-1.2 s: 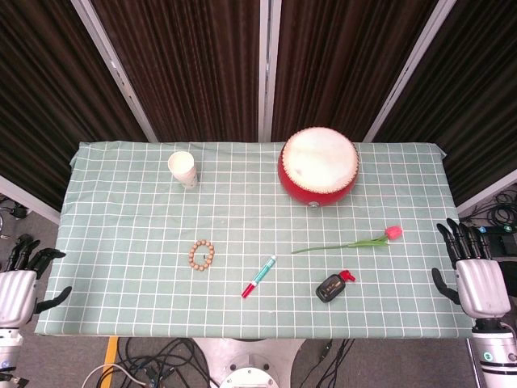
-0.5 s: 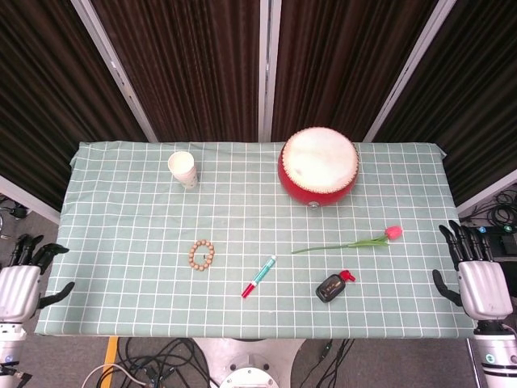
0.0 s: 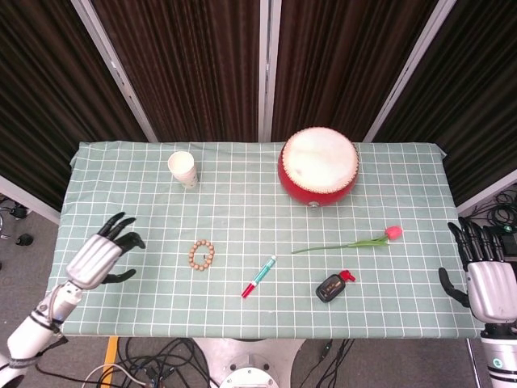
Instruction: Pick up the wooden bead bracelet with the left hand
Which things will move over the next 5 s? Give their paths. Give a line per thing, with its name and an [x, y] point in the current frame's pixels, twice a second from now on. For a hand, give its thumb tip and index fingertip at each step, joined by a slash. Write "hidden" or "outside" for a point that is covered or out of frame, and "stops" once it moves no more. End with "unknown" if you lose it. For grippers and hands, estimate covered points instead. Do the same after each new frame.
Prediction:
wooden bead bracelet: [201, 255] [201, 255] [201, 255] [201, 254] [200, 255] [199, 257] [202, 257] [200, 253] [192, 247] [186, 247] [183, 247]
left robot hand: [134, 271]/[144, 247] [174, 274]/[189, 257] [186, 271]/[199, 260] [191, 267]/[202, 260] [195, 265]/[200, 259] [198, 264]/[197, 257] [197, 251]/[200, 254] [190, 238]/[199, 248] [181, 234]/[193, 244] [184, 238]/[187, 251] [182, 236]/[181, 254]
right robot hand: [442, 269]/[449, 223] [440, 267]/[447, 221] [441, 266]/[449, 221] [444, 266]/[453, 221] [446, 267]/[456, 221] [448, 268]/[460, 221] [448, 267]/[460, 221] [450, 265]/[464, 218] [452, 262]/[467, 215] stops

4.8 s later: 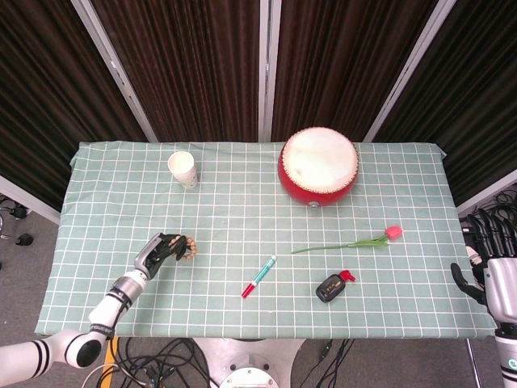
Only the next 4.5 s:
wooden bead bracelet: [183, 247] [182, 248] [180, 249] [181, 250] [181, 249] [183, 248] [187, 244] [185, 237] [194, 248] [199, 267]
left robot hand: [184, 238]/[183, 253] [182, 237]/[181, 254] [182, 239]/[180, 255] [180, 236]/[178, 255] [178, 235]/[178, 255] [177, 235]/[181, 254] [179, 237]/[194, 250] [179, 231]/[194, 242] [184, 240]/[194, 244] [184, 252]/[189, 241]

